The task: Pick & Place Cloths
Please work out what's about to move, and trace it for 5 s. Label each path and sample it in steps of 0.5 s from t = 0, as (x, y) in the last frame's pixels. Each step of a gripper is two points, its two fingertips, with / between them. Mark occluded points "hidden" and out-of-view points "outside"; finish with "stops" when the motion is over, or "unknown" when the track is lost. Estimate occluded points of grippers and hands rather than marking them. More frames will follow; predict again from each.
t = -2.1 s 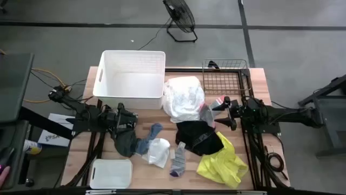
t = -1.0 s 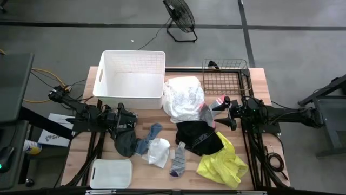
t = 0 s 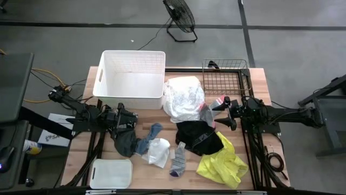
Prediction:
robot's right gripper: (214, 120)/(212, 110) (214, 120)/(212, 110) (214, 119)/(212, 110) (214, 116)/(212, 115) (216, 117)/(214, 118) (216, 123)/(218, 122) (214, 146)/(219, 143) (221, 158)/(230, 154) (228, 153)/(238, 149) (226, 150)/(234, 145) (226, 155)/(237, 147)

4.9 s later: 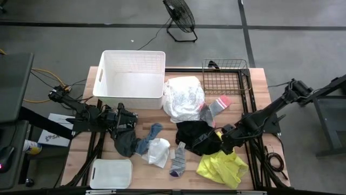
yellow shirt: (223, 164) (223, 164) (222, 165) (223, 168) (222, 169) (219, 167) (219, 154) (214, 136) (211, 124) (209, 118) (206, 108)
robot's left gripper: (136, 119)/(134, 131) (136, 119)/(134, 131) (136, 119)/(134, 131) (136, 119)/(134, 131) (136, 119)/(134, 131) (136, 119)/(134, 131) (136, 119)/(133, 131) (134, 116)/(129, 123) (126, 104)/(117, 110) (118, 93)/(111, 103) (123, 74)/(125, 87)
robot's right gripper: (227, 153)/(236, 146) (222, 161)/(232, 153) (222, 166)/(232, 158) (226, 165)/(229, 162) (222, 169)/(223, 168) (226, 170)/(227, 169) (228, 158)/(229, 157) (221, 140)/(221, 139) (218, 128)/(217, 127) (215, 121)/(215, 121) (212, 111)/(212, 110)

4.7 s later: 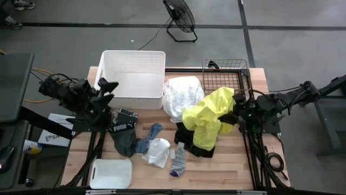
yellow shirt: (209, 116) (204, 103) (200, 90) (198, 75) (195, 70) (190, 73) (184, 76) (182, 77) (183, 77) (180, 74) (156, 62)
robot's left gripper: (120, 84)/(116, 96) (125, 72)/(129, 85) (141, 71)/(148, 84) (164, 74)/(169, 86) (175, 74)/(181, 89) (173, 69)/(182, 87) (173, 69)/(182, 86) (173, 68)/(181, 83) (176, 75)/(178, 78) (174, 73)/(176, 76) (151, 60)/(154, 62)
robot's right gripper: (214, 118)/(214, 117) (212, 101)/(211, 100) (204, 89)/(203, 88) (200, 76)/(200, 75) (195, 71)/(195, 70) (193, 71)/(194, 70) (183, 76)/(183, 75) (182, 81)/(182, 80) (182, 82)/(182, 81) (187, 87)/(186, 81) (200, 86)/(199, 79)

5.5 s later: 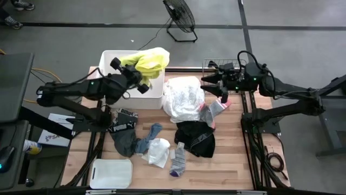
yellow shirt: (145, 64) (137, 77) (129, 77) (127, 80) (129, 81) (132, 83) (134, 84) stops
robot's left gripper: (140, 62)/(143, 64) (133, 70)/(135, 71) (127, 74)/(129, 75) (129, 79)/(131, 79) (132, 80)/(135, 81) (132, 81)/(139, 83) (133, 74)/(141, 77) (141, 72)/(147, 77) stops
robot's right gripper: (201, 86)/(201, 80) (201, 86)/(201, 80) (200, 84)/(202, 78) (200, 84)/(201, 78) (200, 85)/(202, 79) (200, 86)/(202, 80) (198, 86)/(200, 79) (186, 93)/(188, 85) (184, 95)/(186, 87) (181, 99)/(188, 90) (178, 93)/(187, 85)

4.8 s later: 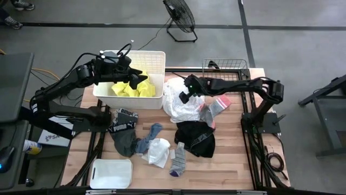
white shirt: (184, 99) (184, 99) (183, 100) (182, 103) (183, 105) (188, 107) (188, 100) (186, 82) (190, 74) (197, 65) (204, 61)
robot's left gripper: (142, 72)/(147, 76) (142, 72)/(147, 77) (142, 73)/(147, 78) (141, 73)/(147, 78) (141, 73)/(147, 78) (142, 73)/(147, 78) (141, 73)/(147, 78) (143, 72)/(148, 76) (151, 69)/(155, 75) (162, 76)/(165, 82) (177, 78)/(178, 87)
robot's right gripper: (180, 95)/(189, 87) (176, 97)/(184, 88) (176, 106)/(183, 96) (179, 111)/(183, 104) (182, 109)/(183, 107) (187, 105)/(188, 104) (190, 92)/(191, 91) (195, 75)/(196, 73) (201, 65)/(201, 63) (213, 58)/(213, 55) (222, 53)/(223, 50)

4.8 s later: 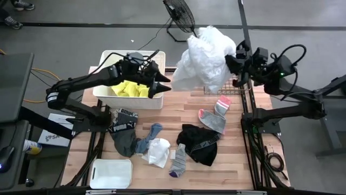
white shirt: (205, 60) (203, 62) (197, 66) (189, 70) (183, 73) (185, 76) (185, 78) (184, 78) (184, 77) (179, 76) (174, 73)
robot's left gripper: (170, 81)/(171, 89) (185, 73)/(186, 85) (190, 65)/(190, 79) (190, 66)/(188, 80) (190, 68)/(188, 81) (191, 69)/(189, 79) (191, 71)/(189, 79) (191, 73)/(190, 77) (190, 76)/(190, 79) (183, 73)/(183, 77) (169, 62)/(169, 66)
robot's right gripper: (222, 52)/(222, 50) (222, 53)/(222, 50) (206, 60)/(206, 58) (193, 62)/(193, 60) (189, 70)/(189, 68) (189, 77)/(189, 75) (182, 86)/(182, 84) (180, 87)/(180, 85) (184, 91)/(186, 83) (200, 87)/(203, 79) (207, 85)/(210, 77)

